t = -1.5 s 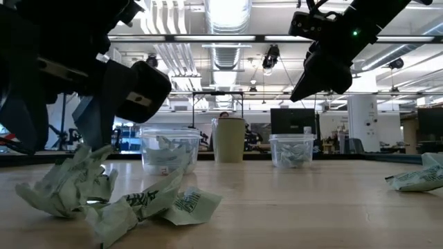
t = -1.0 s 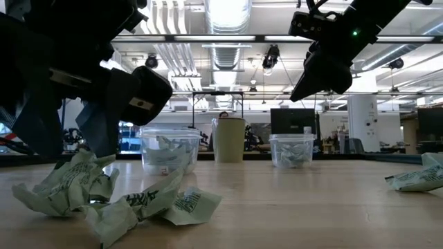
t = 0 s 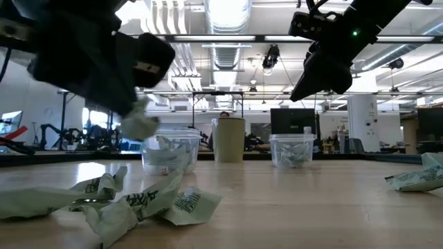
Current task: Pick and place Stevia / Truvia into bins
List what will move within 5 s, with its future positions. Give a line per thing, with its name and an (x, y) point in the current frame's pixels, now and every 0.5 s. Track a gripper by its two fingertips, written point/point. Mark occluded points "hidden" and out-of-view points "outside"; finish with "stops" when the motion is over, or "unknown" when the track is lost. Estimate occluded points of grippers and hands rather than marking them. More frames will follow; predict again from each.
crumpled green sweetener packet: (138, 120) (150, 132) (161, 143) (168, 149) stops
printed green sweetener packet: (421, 176) (421, 176) (421, 176) (421, 176) (421, 176) (421, 176) (420, 175) (413, 174) (320, 124) (285, 106) (289, 129)
robot's left gripper: (134, 111)/(134, 111) (172, 90)/(172, 90) (167, 108)/(167, 109) (170, 102)/(164, 111) (169, 103)/(163, 112) stops
robot's right gripper: (293, 99)/(294, 96) (293, 99)/(294, 96) (294, 100)/(295, 97) (317, 118)/(314, 117) (387, 109)/(379, 114) (436, 135)/(416, 144) outside/(424, 173) (432, 173)/(430, 173) (305, 101)/(305, 101) (294, 114)/(294, 114) (296, 127)/(296, 127)

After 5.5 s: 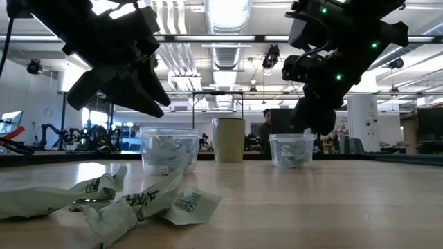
small crumpled green sweetener packet: (100, 185) (100, 185) (100, 185) (100, 185) (99, 186) (97, 187) (102, 187) (162, 88) (168, 93) (162, 118) (161, 136)
robot's left gripper: (168, 104)/(162, 114) (160, 112)/(145, 117) (144, 88)/(109, 78) (141, 168)/(101, 165) (125, 176)/(100, 174) (116, 180)/(106, 179) (117, 197)/(116, 197) (182, 83)/(182, 83) (168, 100)/(168, 100) (172, 105)/(170, 108) (175, 90)/(169, 97)
robot's right gripper: (295, 129)/(297, 125) (299, 107)/(301, 101) (301, 101)/(302, 96) (301, 100)/(302, 96) (300, 100)/(301, 96) (300, 100)/(301, 96) (299, 100)/(301, 96) (302, 103)/(302, 100) (280, 66)/(280, 64) (285, 44)/(284, 43) (345, 63)/(340, 66)

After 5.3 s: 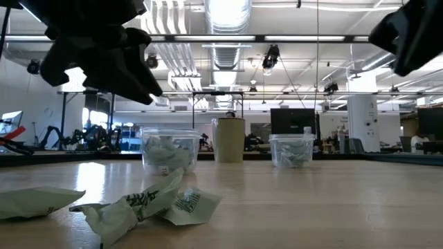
small crumpled green sweetener packet: hidden hidden hidden hidden hidden hidden (382, 102) (305, 95) (299, 115) (294, 132) (294, 136)
robot's left gripper: (161, 94)/(153, 101) (143, 107)/(133, 113) stops
robot's right gripper: (410, 69)/(401, 74) outside outside outside outside outside (378, 99)/(378, 99) (304, 92)/(304, 92) (289, 115)/(289, 115) (293, 130)/(293, 129) (292, 132)/(293, 130)

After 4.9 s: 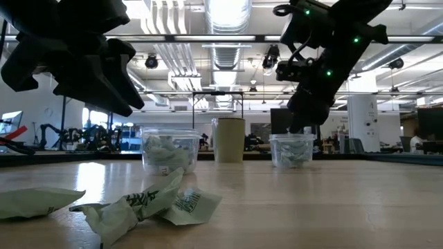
long pale green sweetener packet: (36, 203) (36, 203) (36, 203) (36, 203) (36, 203) (36, 203) (42, 199) (96, 157) (174, 103) (176, 123) (173, 146)
robot's left gripper: (141, 106)/(131, 112) (141, 106)/(131, 112) (101, 113)/(72, 108) (75, 136)/(7, 134) (74, 188)/outside (63, 208)/outside (46, 206)/(18, 209) (122, 170)/(121, 170) (182, 91)/(182, 91) (182, 108)/(182, 108) (178, 105)/(175, 115)
robot's right gripper: (292, 131)/(292, 130) (290, 117)/(292, 113) (316, 67)/(312, 71) (344, 37)/(336, 43) (344, 37)/(337, 42) (344, 38)/(337, 43) (344, 39)/(338, 43) stops

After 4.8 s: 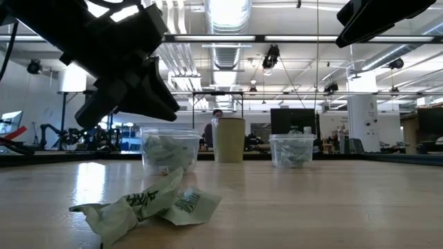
crumpled green sweetener packet: hidden hidden hidden hidden hidden hidden hidden hidden (388, 136) (298, 62) (289, 90)
robot's left gripper: (176, 110)/(174, 117) (173, 72)/(169, 80) (136, 6)/(127, 9) outside outside outside outside outside stops
robot's right gripper: (344, 42)/(339, 45) (342, 40)/(338, 43) (339, 39)/(334, 43) (334, 33)/(328, 37) (400, 48)/(384, 58) outside outside outside (384, 134)/(384, 134) (298, 50)/(298, 50) (286, 95)/(286, 95)

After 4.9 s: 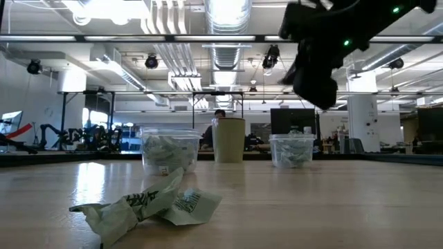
crumpled green sweetener packet: (288, 81) (293, 128) (295, 132) stops
robot's left gripper: outside outside outside outside outside outside outside outside (142, 113)/(100, 115) (171, 152)/(134, 156) (171, 190)/(132, 195)
robot's right gripper: (285, 79)/(285, 79) (290, 126)/(290, 126) (290, 130)/(290, 126) (290, 96)/(291, 91) (301, 62)/(302, 60) (323, 21)/(320, 22) (337, 8)/(332, 12) (345, 6)/(339, 11) (347, 3)/(341, 8) (347, 5)/(342, 9) (348, 7)/(343, 11)

